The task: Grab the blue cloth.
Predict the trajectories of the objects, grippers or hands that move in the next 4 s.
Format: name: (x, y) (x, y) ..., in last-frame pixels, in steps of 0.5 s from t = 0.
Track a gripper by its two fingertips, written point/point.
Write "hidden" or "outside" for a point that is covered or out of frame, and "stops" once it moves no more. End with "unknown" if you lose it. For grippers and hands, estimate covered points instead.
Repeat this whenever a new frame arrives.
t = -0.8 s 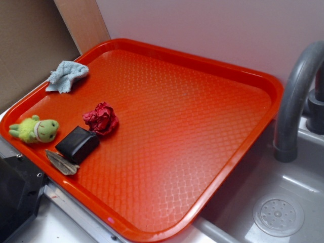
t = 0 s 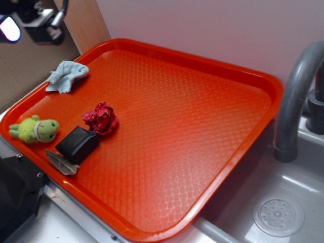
light blue cloth: (66, 76) (66, 76) (66, 76) (66, 76) (67, 76) (68, 76) (72, 73) (71, 74) (58, 38)
robot's right gripper: (14, 36)/(49, 36) (34, 58)/(69, 45) (29, 64)/(64, 53) (45, 70)/(77, 60) (55, 74)/(86, 64) (60, 81)/(88, 74) (69, 77)/(82, 74) (70, 78)/(79, 76) (46, 42)/(56, 39)

